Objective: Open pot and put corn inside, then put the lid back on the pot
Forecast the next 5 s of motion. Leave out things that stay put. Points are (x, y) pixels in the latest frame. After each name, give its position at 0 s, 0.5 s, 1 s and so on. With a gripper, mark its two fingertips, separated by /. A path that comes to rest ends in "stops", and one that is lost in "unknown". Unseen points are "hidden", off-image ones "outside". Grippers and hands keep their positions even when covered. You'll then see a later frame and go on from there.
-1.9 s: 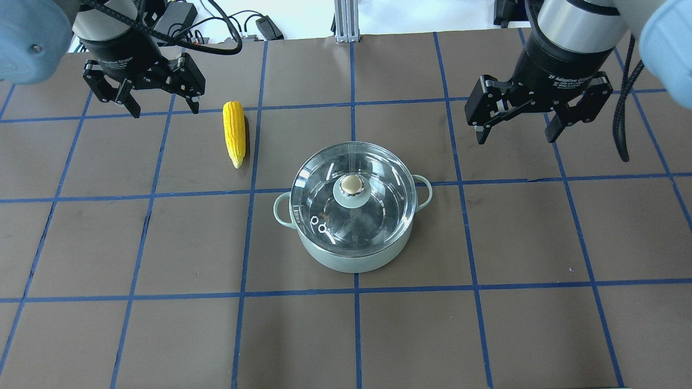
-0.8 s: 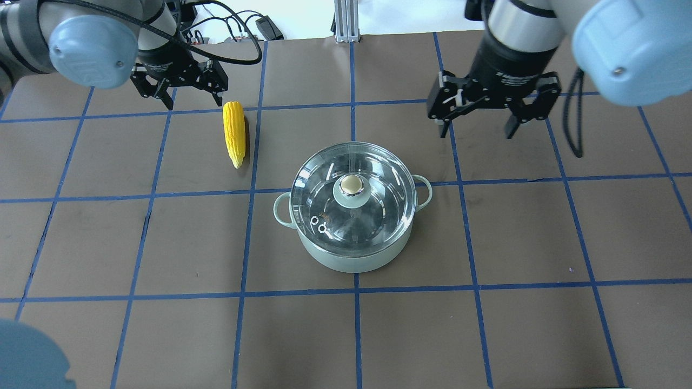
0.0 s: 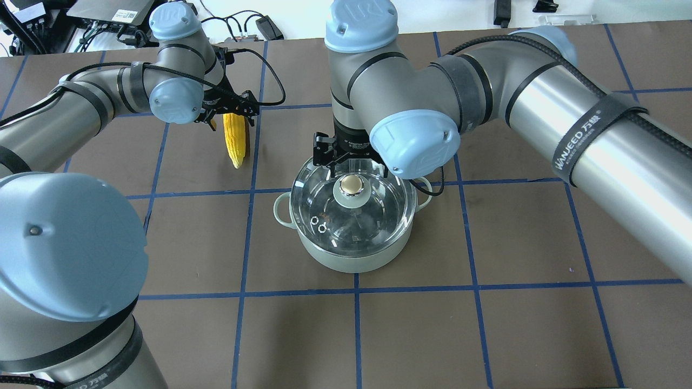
yellow corn cob: (235, 133) (229, 131) (222, 130) (215, 126) (219, 121) (260, 127) (313, 151) (334, 184) (343, 197) (350, 201) (358, 206)
glass pot lid: (353, 198) (353, 198) (353, 198) (353, 196) (372, 185) (433, 164) (501, 149) (513, 152) (514, 153) (515, 154) (505, 157)
robot's left gripper: (216, 128)/(251, 124) (221, 136)/(253, 132) (228, 133)/(244, 131) (206, 121)/(224, 120) (208, 116)/(222, 114) (253, 117)/(268, 115) (310, 142)/(325, 141) (327, 178)/(342, 178) (337, 190)/(352, 190) (330, 188)/(362, 187) (317, 176)/(362, 174)
robot's right gripper: (335, 173)/(383, 173) (332, 187)/(378, 187) (338, 190)/(372, 189) (341, 189)/(367, 189) (347, 178)/(374, 176) (417, 147)/(447, 146) (493, 130)/(525, 128) (504, 133)/(536, 131) stops

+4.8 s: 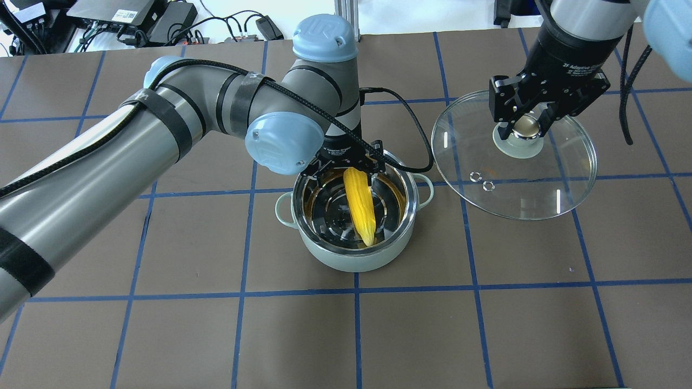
glass pot lid: (515, 155) (482, 162) (425, 175) (355, 191) (354, 196) stops
robot's left gripper: (321, 183)/(366, 181) (282, 137)/(329, 132) (187, 92)/(238, 82) (150, 83)/(204, 78) (153, 90)/(207, 86) (156, 96)/(211, 91) (163, 108)/(217, 102) stops
robot's right gripper: (503, 137)/(536, 135) (496, 139)/(528, 138) (391, 155)/(420, 154) (341, 172)/(368, 173) (341, 181)/(367, 182) (341, 183)/(367, 183) (341, 184)/(367, 184) (340, 185)/(366, 185) (340, 187)/(366, 187) (341, 188)/(367, 188) (333, 186)/(375, 186)

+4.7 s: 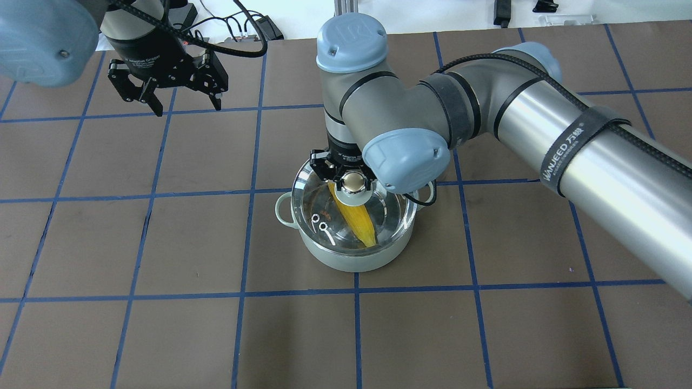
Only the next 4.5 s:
robot's right gripper: (341, 188)/(367, 188) (332, 183)/(380, 182) (380, 163)/(435, 163) (468, 136)/(528, 136) stops

